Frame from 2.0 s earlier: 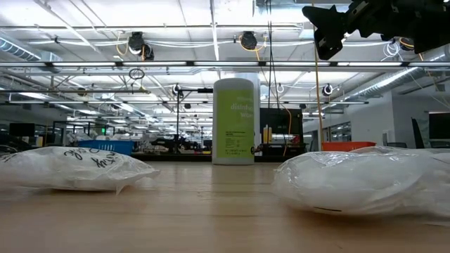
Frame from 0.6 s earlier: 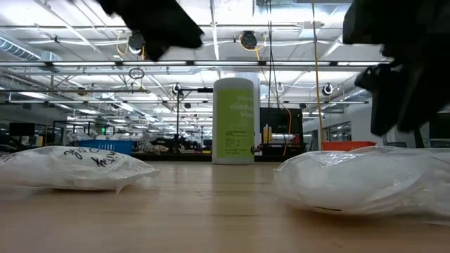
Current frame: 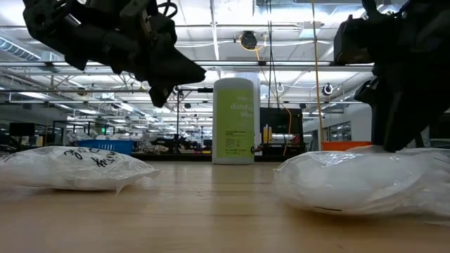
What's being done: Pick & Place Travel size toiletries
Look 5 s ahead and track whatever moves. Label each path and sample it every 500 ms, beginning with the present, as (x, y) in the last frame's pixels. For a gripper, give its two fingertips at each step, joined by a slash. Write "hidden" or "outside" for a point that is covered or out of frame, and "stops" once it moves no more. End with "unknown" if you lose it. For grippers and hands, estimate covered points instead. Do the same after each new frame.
clear bag with white contents: (366, 183) (366, 183) (366, 183) (366, 183) (366, 183) (366, 183) (366, 183) (368, 183) (375, 185) (395, 46) hidden
robot's left gripper: (205, 77)/(205, 74) (204, 85)/(204, 82) (201, 91)/(201, 89) (201, 92)/(201, 90) (201, 92)/(201, 89) (201, 92)/(201, 90) (200, 95)/(200, 92) (198, 98)/(198, 95) stops
robot's right gripper: (385, 149)/(374, 151) (419, 141)/(418, 141) outside outside outside outside (361, 5)/(318, 52) (399, 149)/(338, 154) (417, 196)/(384, 194) (417, 65)/(410, 70) outside

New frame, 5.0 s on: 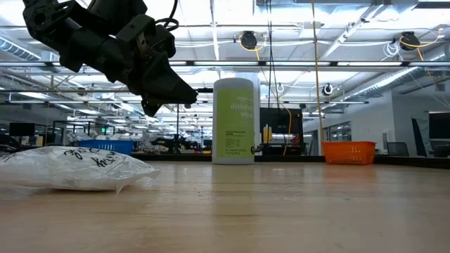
white packet with black handwriting: (72, 169) (72, 169) (72, 169) (72, 169) (72, 169) (72, 169) (72, 169) (72, 168) (165, 87) (192, 62) hidden
robot's left gripper: (197, 100)/(197, 97) (197, 101)/(197, 99) (196, 102)/(196, 100) (195, 104)/(195, 102) (182, 105)/(181, 102) (73, 86)/(73, 86) (104, 150)/(88, 146) (96, 171)/(82, 173) (164, 82)/(164, 82) (202, 44)/(202, 44) (208, 38)/(208, 35)
robot's right gripper: outside outside outside outside outside outside/(289, 13) outside/(292, 8) outside/(295, 6) (258, 14)/(254, 40) (207, 25)/(211, 62) (203, 38)/(204, 47)

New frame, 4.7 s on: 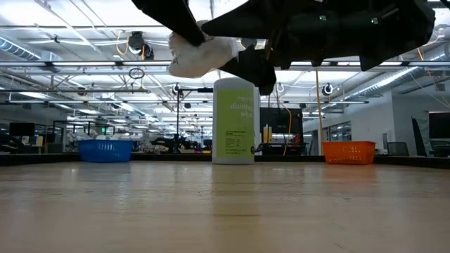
robot's left gripper: (203, 46)/(203, 46) (211, 4)/outside outside (155, 38)/(157, 31) (157, 41)/(159, 34) (156, 41)/(158, 33) (156, 41)/(157, 33) (154, 41)/(155, 34) (160, 15)/(154, 1) outside outside
robot's right gripper: (200, 29)/(204, 60) (204, 40)/(204, 42) outside outside outside outside outside outside outside outside/(331, 4) (335, 38)/(334, 47)

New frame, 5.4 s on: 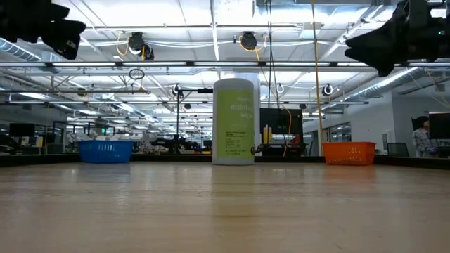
robot's left gripper: (85, 26)/(69, 13) (103, 54)/(91, 44) (106, 58)/(94, 50) stops
robot's right gripper: (346, 42)/(345, 51) (341, 72)/(340, 80) (341, 84)/(340, 88) stops

